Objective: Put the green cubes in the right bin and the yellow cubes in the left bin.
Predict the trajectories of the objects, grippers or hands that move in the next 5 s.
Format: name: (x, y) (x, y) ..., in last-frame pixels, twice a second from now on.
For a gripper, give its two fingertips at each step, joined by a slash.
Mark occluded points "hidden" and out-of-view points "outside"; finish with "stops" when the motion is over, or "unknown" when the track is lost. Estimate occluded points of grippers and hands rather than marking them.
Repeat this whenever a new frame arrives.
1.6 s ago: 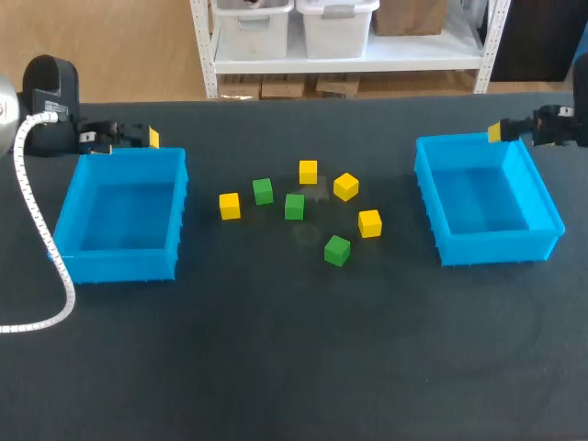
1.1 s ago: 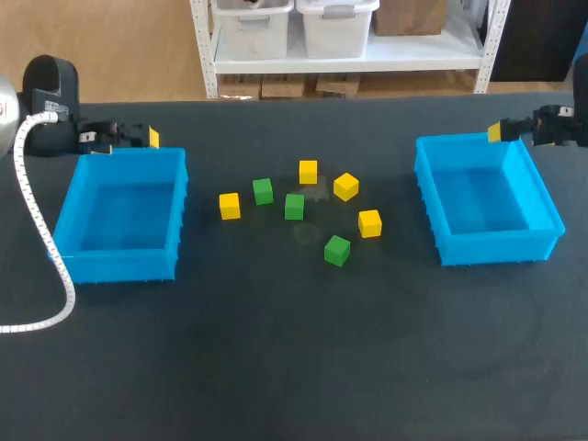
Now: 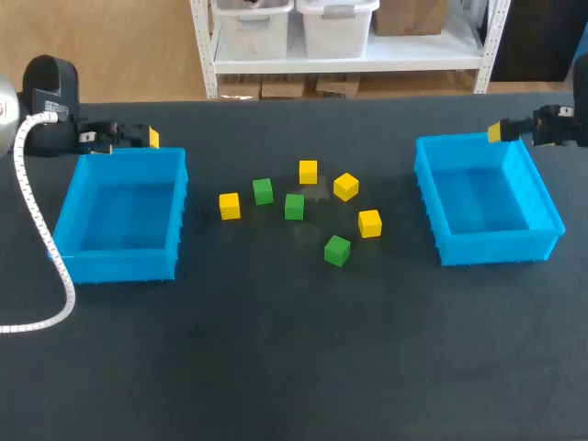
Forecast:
robot's right gripper: (493, 136)/(534, 139) (493, 136)/(534, 139) (475, 117)/(517, 103) (410, 127)/(444, 91) (349, 138)/(377, 98) (296, 161)/(315, 118) (270, 180)/(283, 140) (264, 198)/(274, 158) (263, 204)/(273, 165) (261, 211)/(269, 172) (266, 197)/(269, 184)

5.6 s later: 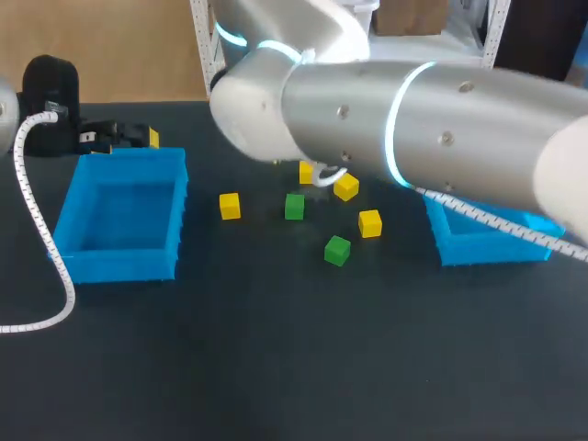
green cube: hidden (316, 125) (391, 131) (452, 147) (480, 162) (479, 186) (472, 212) stops
robot's right gripper: (273, 159)/(280, 146) (312, 133)/(323, 120) (385, 140)/(399, 129) (445, 154)/(461, 144) (475, 172)/(492, 163) (438, 165)/(478, 137) (390, 156)/(425, 118) (336, 156)/(363, 113) (308, 182)/(330, 140) (300, 211)/(315, 170) (293, 220)/(303, 179)

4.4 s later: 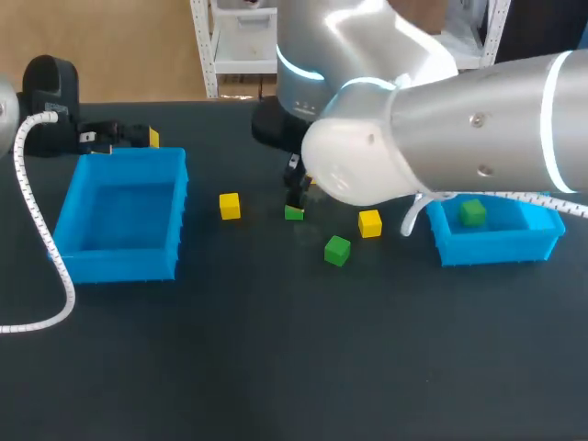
green cube: (294, 207) (294, 207) (294, 207) (294, 207) hidden hidden (386, 142) (451, 146) (481, 160) (475, 167) (453, 169)
robot's right gripper: (299, 206)/(316, 165) (293, 219)/(304, 177) (291, 227)/(302, 188) (295, 224)/(302, 201) (299, 212)/(304, 198) (322, 169)/(329, 155) (377, 149)/(389, 136) (443, 156)/(458, 146) (475, 173)/(492, 164) (457, 171)/(491, 149) (406, 171)/(439, 131)

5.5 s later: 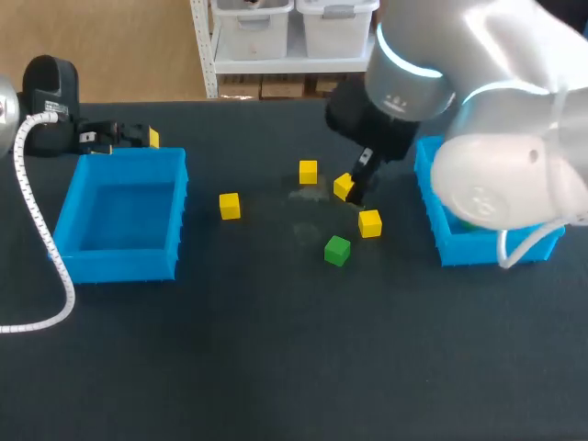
green cube: (337, 251) (337, 251) (337, 251) (337, 251) (338, 250) (345, 226) (364, 190) (413, 164) (459, 153) (495, 164) (491, 191)
robot's right gripper: (358, 203)/(383, 160) (342, 238)/(361, 195) (340, 265)/(357, 223) (333, 274)/(352, 233) (334, 263)/(342, 246) (338, 243)/(346, 229) (354, 195)/(364, 181) (403, 171)/(416, 157) (451, 163)/(466, 150) (491, 167)/(508, 158) (482, 165)/(515, 150)

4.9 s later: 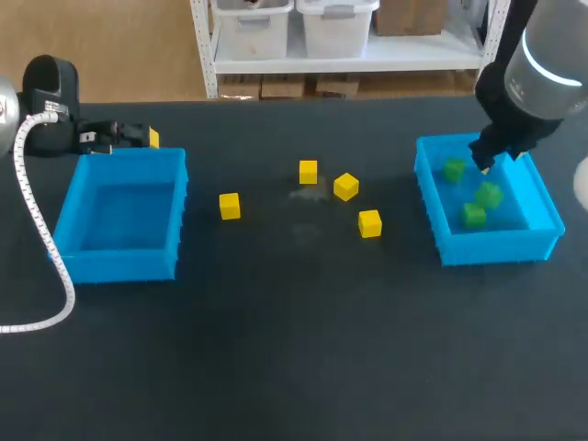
green cube: (489, 196) (498, 175) stops
robot's left gripper: (109, 148)/(153, 143) (109, 148)/(153, 143) (109, 148)/(153, 143) (111, 91)/(151, 102) (158, 56)/(189, 79) (222, 52)/(244, 81) (262, 73)/(280, 103) (281, 107)/(297, 139) (293, 132)/(306, 166) (300, 151)/(309, 188) (301, 157)/(311, 193)
robot's right gripper: (486, 167)/(512, 156) (473, 168)/(524, 145) stops

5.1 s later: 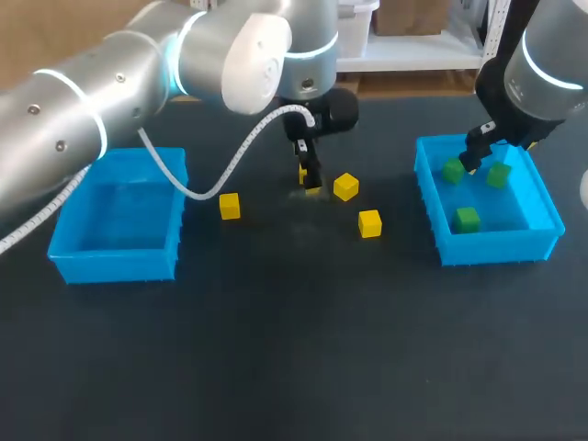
yellow cube: (308, 172) (306, 171) (304, 170) (296, 150) (259, 118) (206, 118) (157, 148) (132, 192) (140, 222) stops
robot's left gripper: (300, 156)/(310, 191) (306, 157)/(315, 191) (302, 162)/(306, 173) (292, 139)/(299, 149) (255, 106)/(264, 116) (194, 105)/(206, 114) (132, 133)/(146, 141) (112, 170)/(127, 178) (111, 138)/(152, 162) (156, 98)/(188, 130) (212, 78)/(234, 116)

